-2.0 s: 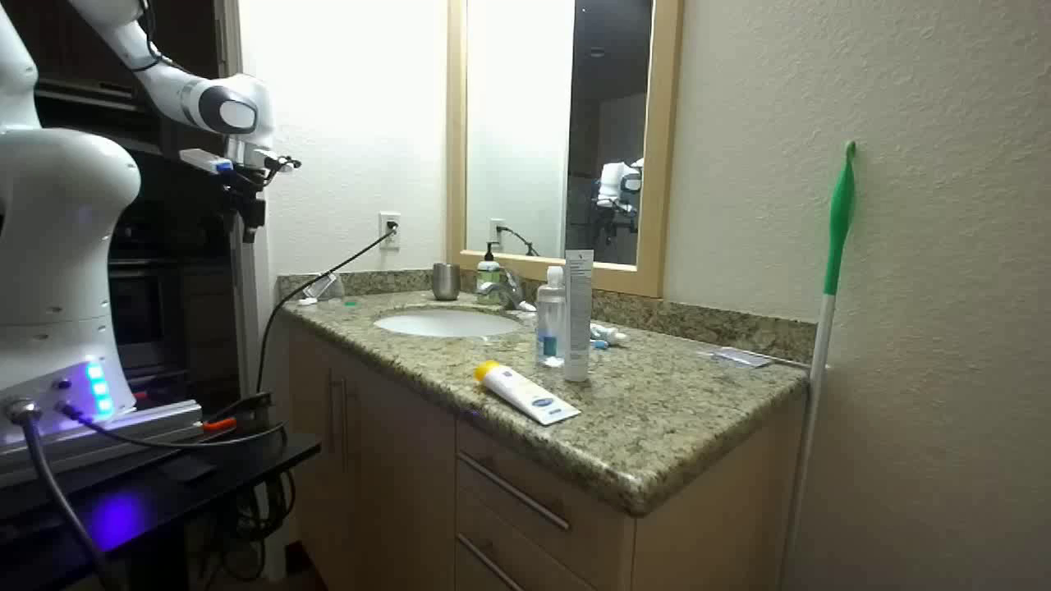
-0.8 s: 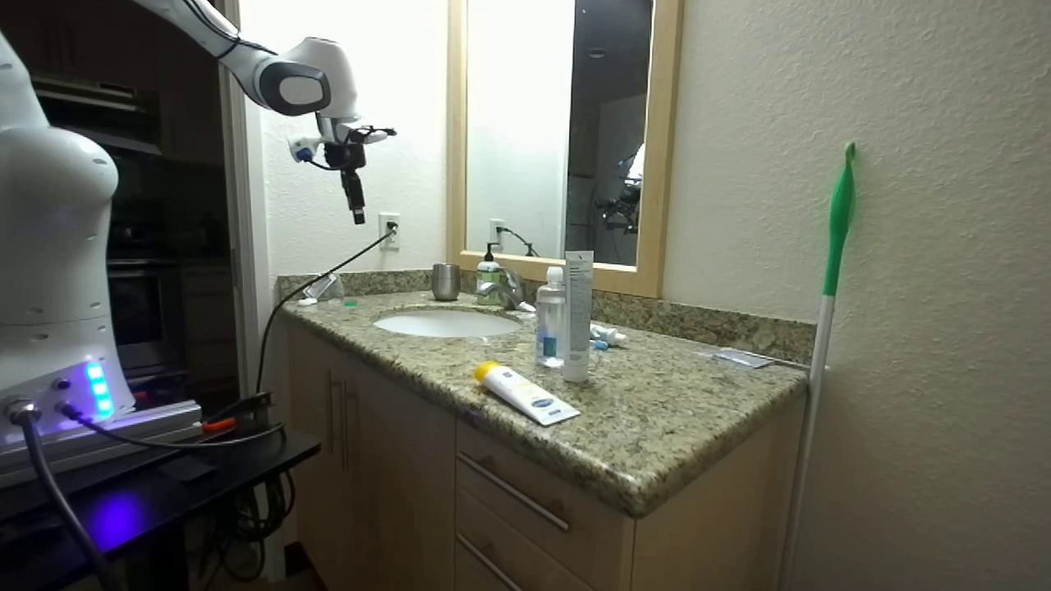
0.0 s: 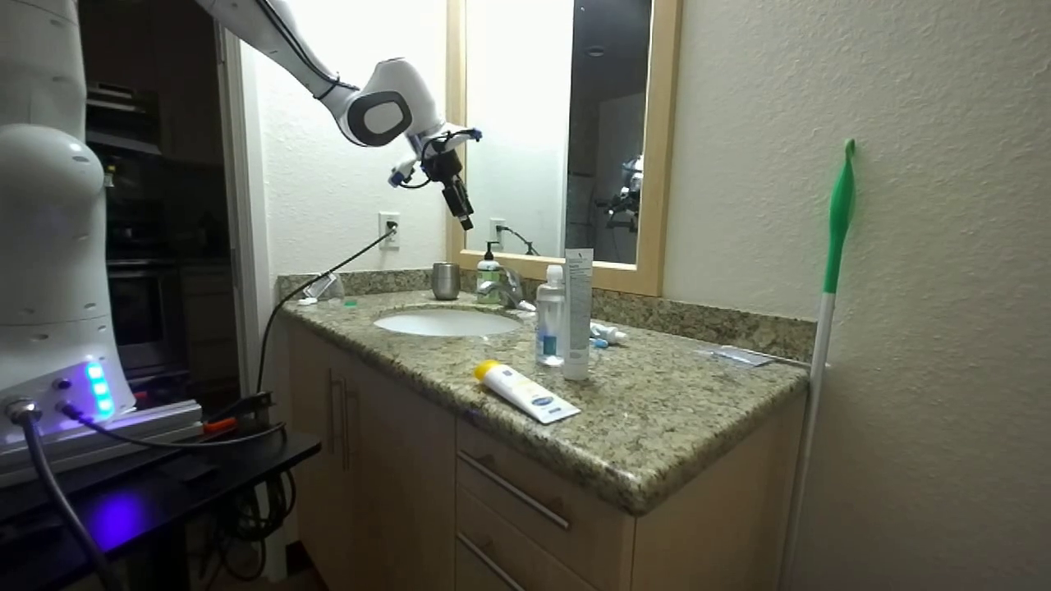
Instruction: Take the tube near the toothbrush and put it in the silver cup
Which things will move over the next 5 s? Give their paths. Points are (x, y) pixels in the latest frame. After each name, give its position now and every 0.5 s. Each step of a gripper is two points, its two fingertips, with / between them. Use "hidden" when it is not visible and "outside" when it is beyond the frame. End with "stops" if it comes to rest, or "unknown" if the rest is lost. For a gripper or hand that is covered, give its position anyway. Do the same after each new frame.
small white toothpaste tube: (598, 330) (598, 330) (598, 330) (598, 330) (598, 330) (598, 330) (598, 330) (598, 330) (598, 330) (592, 325) (562, 259)
gripper: (470, 229)/(469, 215) (528, 245)/(535, 230) (541, 252)/(553, 236) (558, 281)/(583, 265) (552, 296)/(580, 284) (558, 313)/(581, 303) (561, 318)/(584, 309) (558, 331)/(581, 323) (567, 332)/(577, 329) (573, 325)/(575, 324) (549, 254)/(552, 253)

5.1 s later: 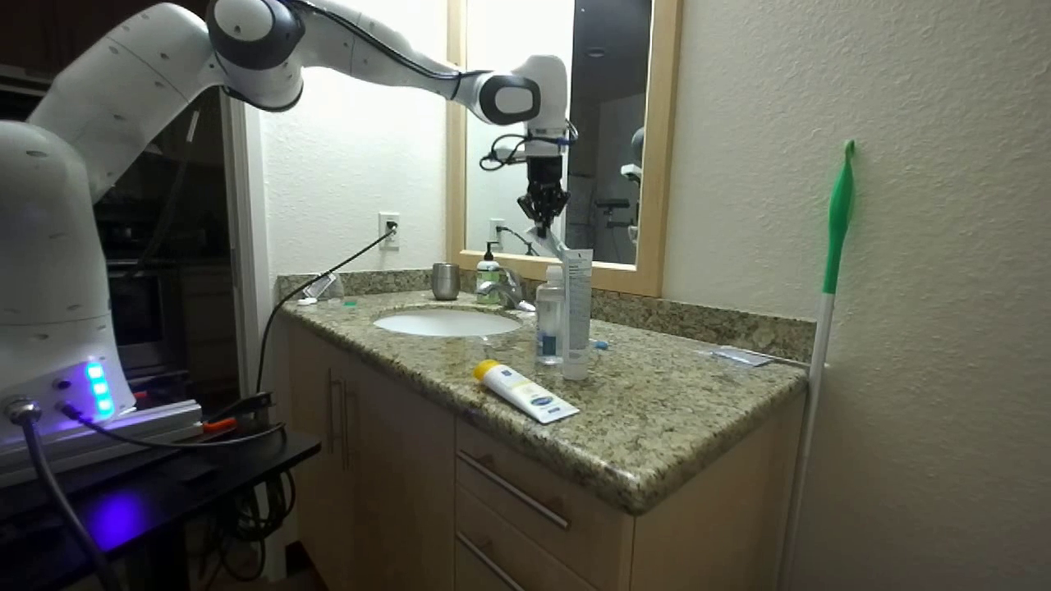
small white toothpaste tube: (557, 248) (512, 206) (466, 222) (400, 174) (402, 186) (409, 227) (422, 223) (437, 216) (464, 215) (458, 230) (449, 239)
gripper: (544, 241)/(546, 240) (507, 199)/(510, 199) (462, 213)/(464, 213) (392, 158)/(394, 159) (398, 174)/(400, 175) (405, 217)/(408, 217) (404, 225)/(406, 225) (439, 204)/(442, 204) (462, 199)/(465, 199) (460, 217)/(462, 217) (450, 224)/(452, 224)

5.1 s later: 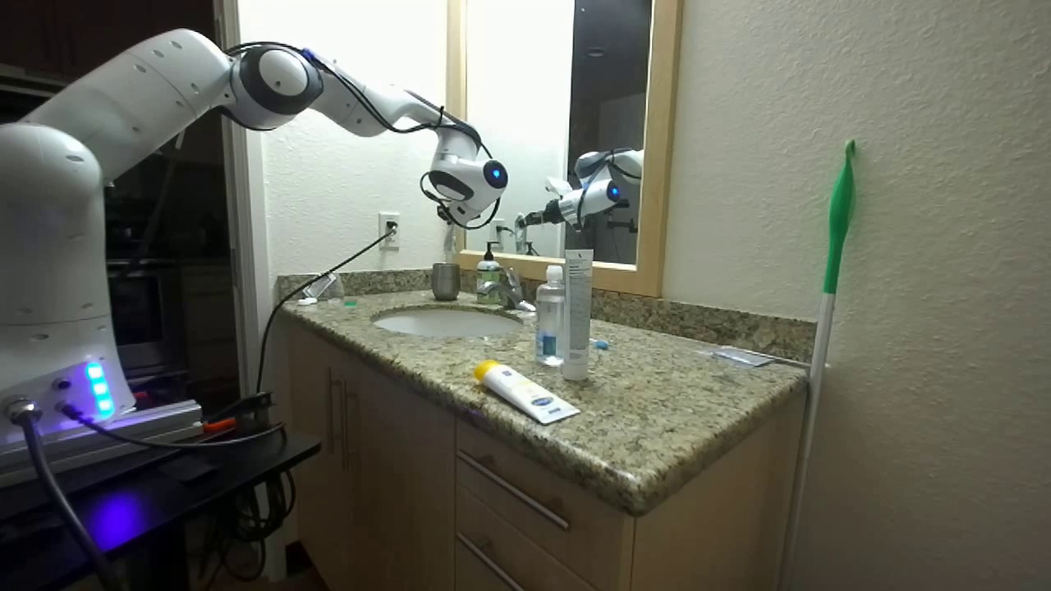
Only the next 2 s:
small white toothpaste tube: (448, 240) (448, 243) (447, 252) (446, 256) (442, 266)

